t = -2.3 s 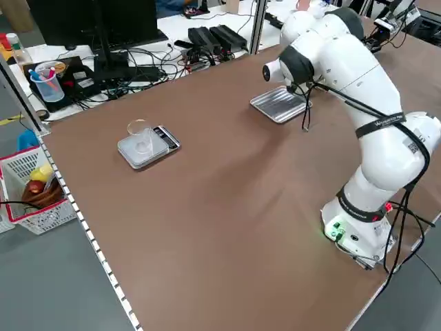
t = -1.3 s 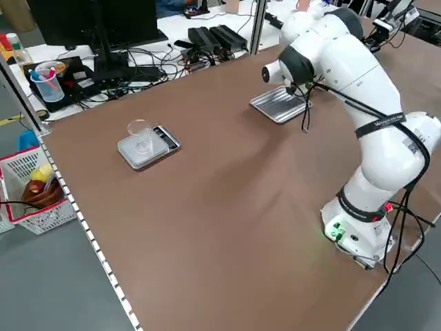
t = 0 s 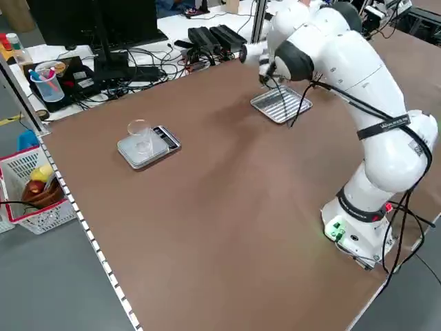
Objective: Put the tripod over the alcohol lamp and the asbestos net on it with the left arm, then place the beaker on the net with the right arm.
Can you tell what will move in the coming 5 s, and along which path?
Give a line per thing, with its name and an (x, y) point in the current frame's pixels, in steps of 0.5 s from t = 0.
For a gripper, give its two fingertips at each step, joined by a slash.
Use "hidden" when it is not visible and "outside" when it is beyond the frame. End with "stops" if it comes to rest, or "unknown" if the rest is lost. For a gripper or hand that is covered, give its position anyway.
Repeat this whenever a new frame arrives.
left gripper: (281, 80)/(299, 73) (250, 73)/(267, 71) (219, 66)/(235, 69) (212, 56)/(231, 57) (212, 44)/(233, 44) (217, 35)/(239, 35) (225, 29)/(246, 29) (229, 24)/(250, 22) (234, 19)/(254, 16) stops
right gripper: (340, 37)/(349, 46) (339, 39)/(348, 47) (339, 40)/(347, 49) (338, 43)/(347, 51) (338, 45)/(347, 53) (338, 47)/(347, 56) (338, 48)/(346, 57) (337, 47)/(346, 56) (337, 47)/(346, 56) (336, 49)/(345, 58) (334, 51)/(343, 60)

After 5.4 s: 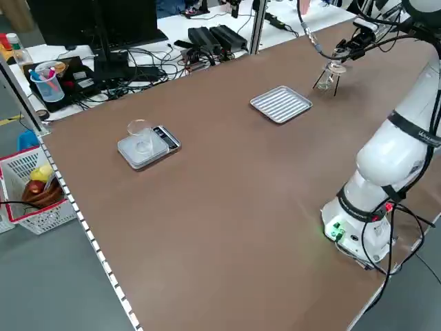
left gripper: (235, 17)/(256, 13) (238, 14)/(258, 10) (241, 11)/(261, 7) (244, 8)/(263, 4) stops
right gripper: (333, 52)/(342, 61) (333, 53)/(342, 62) (333, 53)/(342, 62) (333, 53)/(342, 62) (333, 53)/(344, 62) (332, 52)/(345, 63) (333, 51)/(346, 62) (336, 44)/(349, 55) (340, 30)/(351, 40) outside outside

